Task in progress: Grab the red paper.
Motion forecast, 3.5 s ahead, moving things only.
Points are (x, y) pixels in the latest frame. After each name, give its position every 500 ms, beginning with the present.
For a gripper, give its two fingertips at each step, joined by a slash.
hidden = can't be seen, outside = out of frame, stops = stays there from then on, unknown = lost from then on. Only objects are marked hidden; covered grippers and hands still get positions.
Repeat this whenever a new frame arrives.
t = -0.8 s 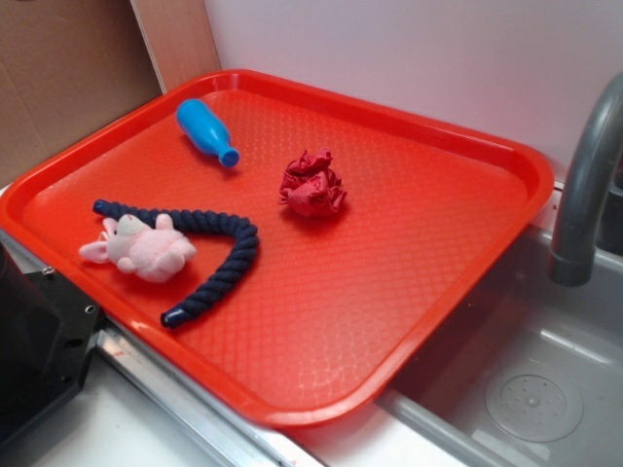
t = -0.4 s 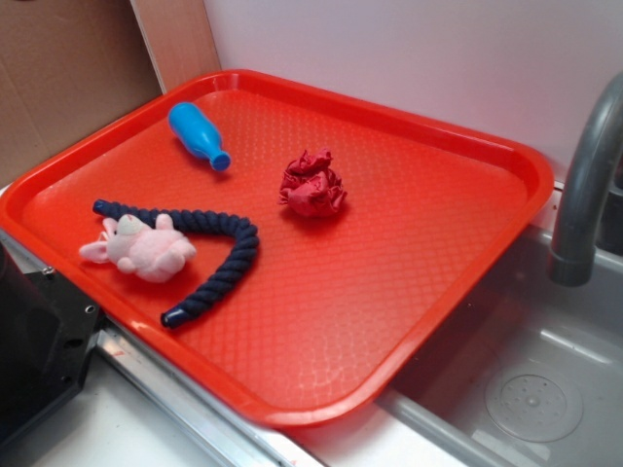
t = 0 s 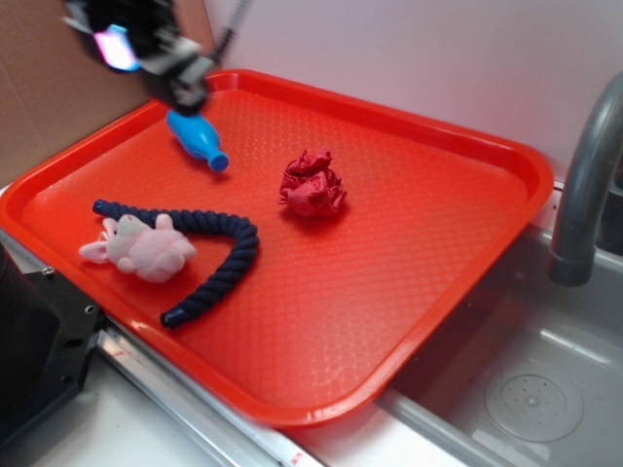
crumpled red paper: (312, 185) (311, 185) (301, 186) (292, 188) (296, 187) (301, 186) (278, 182) (203, 81)
robot's right gripper: (140, 77)/(191, 108) (328, 161)/(373, 193) (342, 180)/(384, 216) (282, 93)/(323, 110) (247, 138)/(285, 162) (331, 181)/(362, 208) (324, 189)/(341, 205) (231, 65)/(248, 71)

